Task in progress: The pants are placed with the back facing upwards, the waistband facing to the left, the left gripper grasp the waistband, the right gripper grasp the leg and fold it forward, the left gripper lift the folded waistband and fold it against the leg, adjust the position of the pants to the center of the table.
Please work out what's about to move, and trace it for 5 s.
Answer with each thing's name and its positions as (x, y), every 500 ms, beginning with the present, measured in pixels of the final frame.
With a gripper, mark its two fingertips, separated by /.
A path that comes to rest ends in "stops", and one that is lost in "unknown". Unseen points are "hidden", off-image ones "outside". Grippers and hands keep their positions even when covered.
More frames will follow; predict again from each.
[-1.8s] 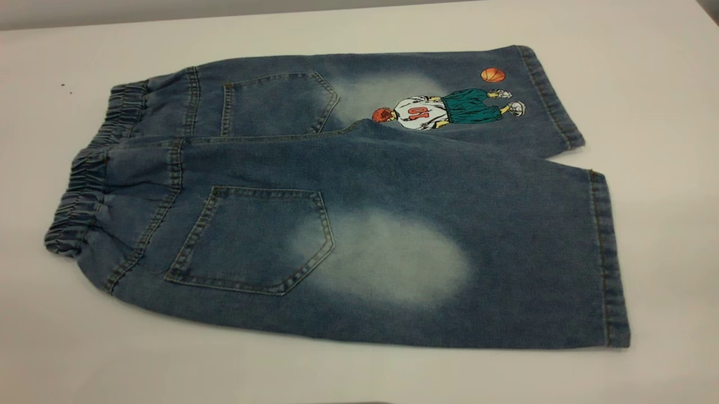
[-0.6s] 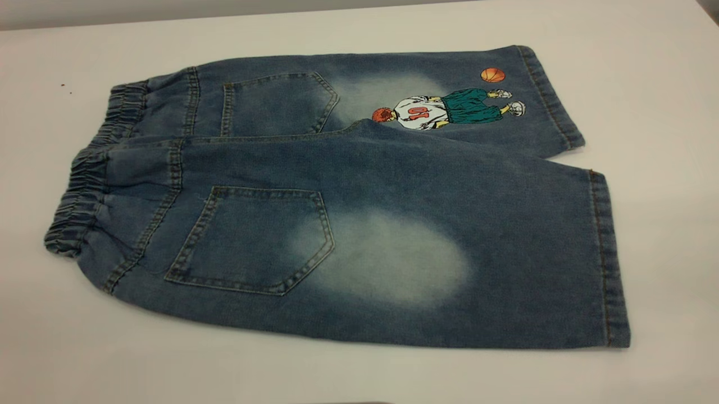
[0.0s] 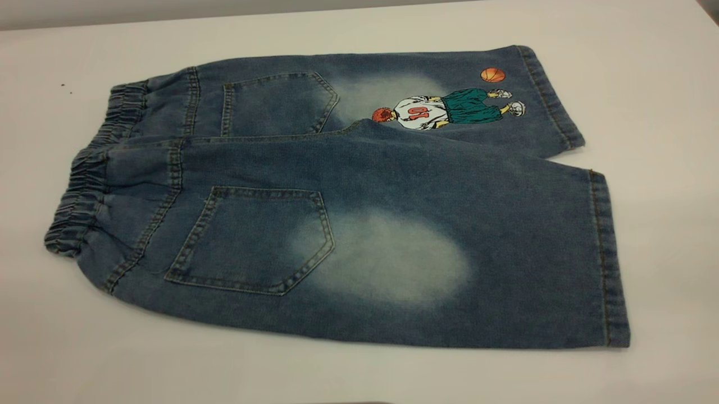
left gripper: outside outside outside outside (76, 215)/(1, 240) (99, 240)/(36, 263) (107, 235)/(84, 244) (95, 200)/(82, 206) (93, 196)/(80, 203) (93, 196)/(80, 203) (93, 190)/(80, 197)
right gripper: outside outside outside outside (644, 81)/(718, 90) (646, 77)/(718, 88) (637, 110)/(711, 123) (590, 264)/(666, 303) (537, 329)/(609, 369) (515, 318)/(564, 353) (520, 295)/(532, 307)

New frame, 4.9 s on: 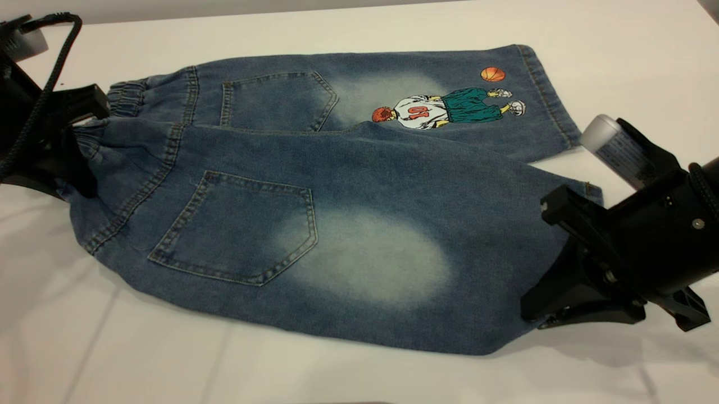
blue denim pants: (342, 200) (334, 164) (326, 128) (319, 98) (311, 92) (307, 97) (307, 97) (307, 97) (307, 97) (315, 93) (338, 85)
left gripper: (93, 196)/(80, 203) (93, 158)/(81, 163) (92, 119)/(82, 124) (100, 83)/(92, 88) (142, 61)/(135, 68) (167, 48)/(138, 90) (127, 36)/(75, 65) (113, 90)/(51, 122) (126, 109)/(72, 141) (135, 120)/(86, 151) outside
right gripper: (524, 313)/(536, 325) (502, 201)/(512, 211) (480, 89)/(489, 97) (464, 1)/(470, 7) (470, 7)/(474, 14) (469, 23)/(477, 24) (454, 6)/(457, 11) (424, 35)/(426, 42) (423, 36)/(425, 44) (403, 40)/(412, 53) (347, 53)/(373, 79)

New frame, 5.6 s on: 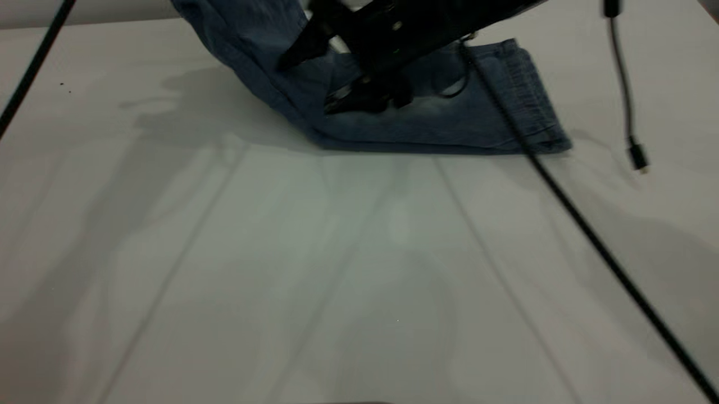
blue denim pants: (365, 74) (366, 80) (368, 85) (371, 91) (395, 101) (404, 105) (408, 110) (412, 116) (416, 121) stops
left gripper: outside outside outside outside (410, 37)/(400, 42) (428, 79)/(418, 83) outside outside outside outside outside
right gripper: (279, 67)/(326, 110) (312, 61)/(357, 99) (344, 54)/(389, 88) (394, 25)/(436, 54) outside outside outside outside (359, 76)/(419, 71) (379, 157)/(437, 136) (365, 170)/(420, 146)

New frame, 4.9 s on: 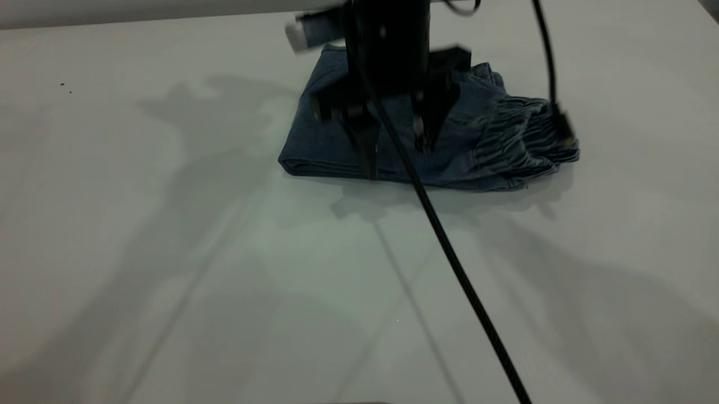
blue denim pants: (418, 125) (418, 125) (430, 138) (418, 158) stops
right gripper: (372, 180)/(427, 154) (331, 122)/(386, 110) (356, 178)/(408, 157) (331, 158)/(389, 132) outside outside outside outside outside outside outside

